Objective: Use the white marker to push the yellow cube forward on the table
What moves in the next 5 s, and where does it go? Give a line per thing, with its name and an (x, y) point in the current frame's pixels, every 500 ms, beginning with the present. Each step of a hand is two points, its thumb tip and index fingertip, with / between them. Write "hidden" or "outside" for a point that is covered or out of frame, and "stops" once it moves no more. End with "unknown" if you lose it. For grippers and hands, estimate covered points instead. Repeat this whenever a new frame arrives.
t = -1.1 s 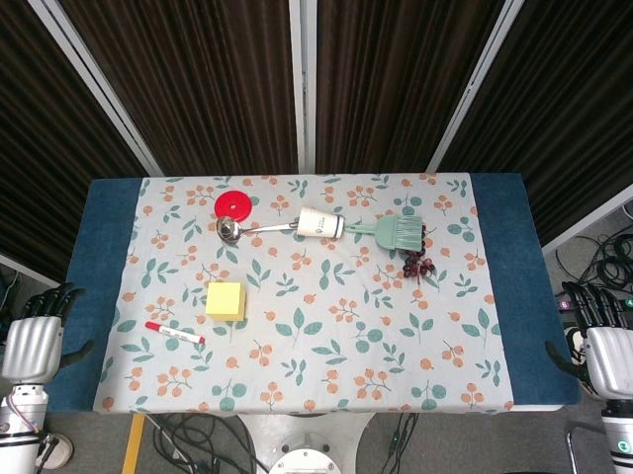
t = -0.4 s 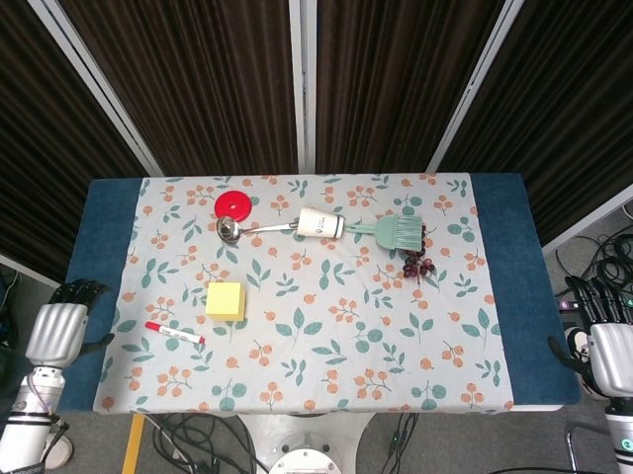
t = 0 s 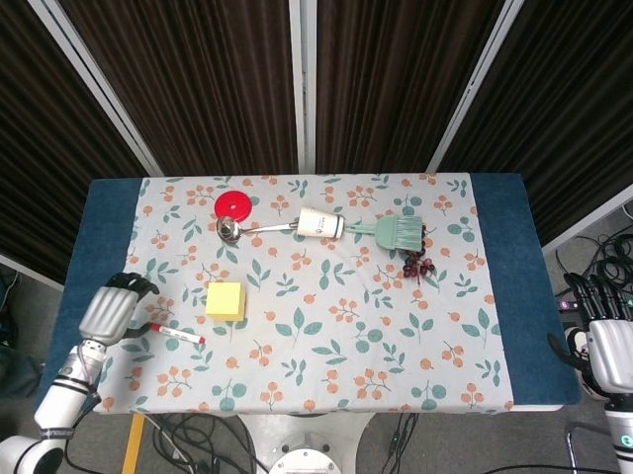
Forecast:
white marker with red cap: (175, 333) (175, 333) (175, 333) (175, 333) (175, 333) (175, 332) (175, 331) (165, 324) (155, 312) (183, 300) (216, 300)
yellow cube: (226, 301) (226, 301) (226, 301) (226, 301) (226, 301) (226, 301) (226, 301) (226, 301) (226, 301) (228, 301) (260, 304)
left robot hand: (150, 326)/(158, 292) (169, 333)/(177, 306) (167, 338)/(171, 319) (166, 337)/(171, 319) (166, 336)/(173, 320) (168, 335)/(174, 321) (167, 334)/(172, 322) (158, 329)/(161, 318) (149, 315)/(150, 306) (178, 304)/(179, 294) (211, 305)/(213, 295)
right robot hand: (549, 335)/(565, 275) (551, 336)/(568, 276) (551, 336)/(568, 276) (553, 337)/(570, 277) (554, 336)/(571, 277) (554, 336)/(571, 276) (551, 336)/(569, 276) (551, 336)/(569, 276) (550, 336)/(568, 276) (554, 336)/(572, 276) (560, 337)/(580, 279)

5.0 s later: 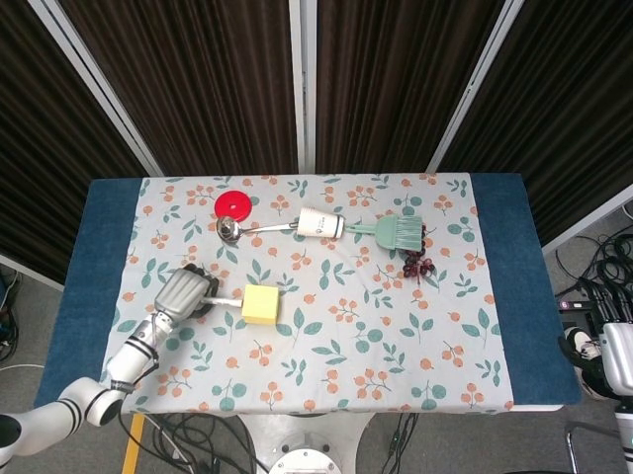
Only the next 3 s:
white marker with red cap: (216, 300) (238, 304) (250, 310) (269, 309) (288, 302) (274, 298) (228, 305)
yellow cube: (260, 304) (286, 308) (296, 309) (314, 304) (333, 297) stops
left robot hand: (211, 305)/(213, 295) (234, 308)/(236, 298) (245, 313)/(247, 303) (263, 312)/(265, 301) (281, 305)/(285, 294) (267, 301)/(271, 292) (222, 310)/(224, 300)
right robot hand: (560, 337)/(580, 279) (564, 338)/(585, 280) (566, 339)/(587, 281) (568, 338)/(595, 284) (571, 337)/(603, 286) (569, 336)/(599, 283) (563, 337)/(583, 278)

